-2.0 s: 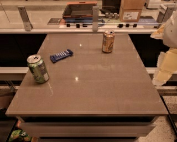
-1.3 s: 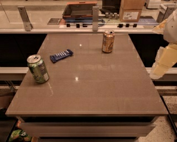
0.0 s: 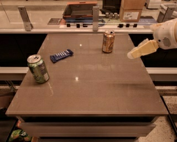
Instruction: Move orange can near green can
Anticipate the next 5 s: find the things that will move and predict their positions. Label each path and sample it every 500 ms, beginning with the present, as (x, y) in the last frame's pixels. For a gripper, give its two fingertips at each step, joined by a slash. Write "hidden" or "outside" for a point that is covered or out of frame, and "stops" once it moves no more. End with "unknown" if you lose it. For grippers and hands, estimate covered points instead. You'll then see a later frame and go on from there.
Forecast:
robot gripper: (129, 56)/(150, 27) (123, 50)/(142, 26) (118, 48)/(138, 27) (114, 48)/(133, 29) (108, 47)/(126, 30) (104, 46)/(120, 31) (102, 44)/(116, 31) (101, 44)/(113, 32) (101, 41)/(108, 35) (102, 41)/(106, 35) (101, 40)/(105, 35)

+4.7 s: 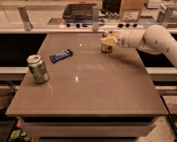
orange can: (108, 41) (106, 41) (103, 41) (98, 41) (93, 42) (85, 47) (77, 52) (72, 56) (68, 60) (65, 64) (63, 66)
robot gripper: (102, 40)/(106, 35) (100, 40)/(105, 35) (96, 41)/(102, 35) (92, 42)/(97, 35) (87, 43)/(93, 36) (78, 48)/(85, 40) (70, 54)/(77, 45) (64, 57)/(71, 48) (59, 62)/(66, 53) (56, 67)/(63, 57) (54, 69)/(61, 59)

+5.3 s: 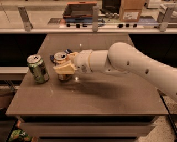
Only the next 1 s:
robot gripper: (54, 69)/(61, 59) (53, 71)/(62, 56) (51, 79)/(67, 50)

